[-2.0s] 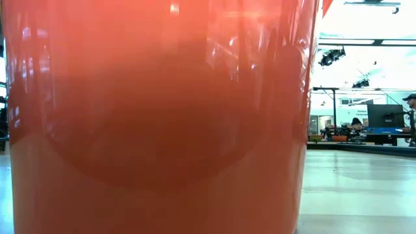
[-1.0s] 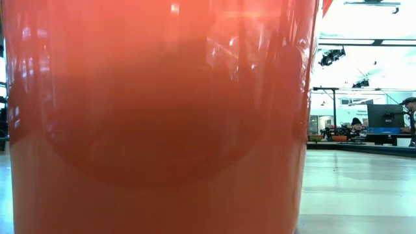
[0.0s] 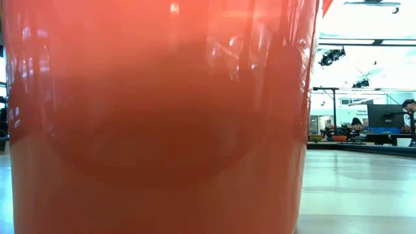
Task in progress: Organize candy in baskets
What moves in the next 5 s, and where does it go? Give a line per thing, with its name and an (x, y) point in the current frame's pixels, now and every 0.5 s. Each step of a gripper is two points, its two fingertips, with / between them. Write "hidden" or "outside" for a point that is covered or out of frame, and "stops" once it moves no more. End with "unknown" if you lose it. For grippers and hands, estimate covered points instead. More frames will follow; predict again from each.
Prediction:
right gripper: outside outside outside outside (334, 25)/(338, 40) (335, 34)/(338, 49) (337, 47)/(340, 61) (339, 62)/(342, 77) (342, 78)/(345, 92) (352, 62)/(352, 81) (361, 18)/(356, 44)

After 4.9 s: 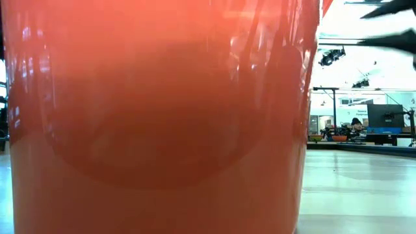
right gripper: (361, 18)/(356, 44) outside outside outside outside (336, 35)/(323, 51) (342, 87)/(336, 101) (346, 118)/(344, 133) (341, 63)/(333, 82) (347, 32)/(337, 51) (348, 30)/(337, 49)

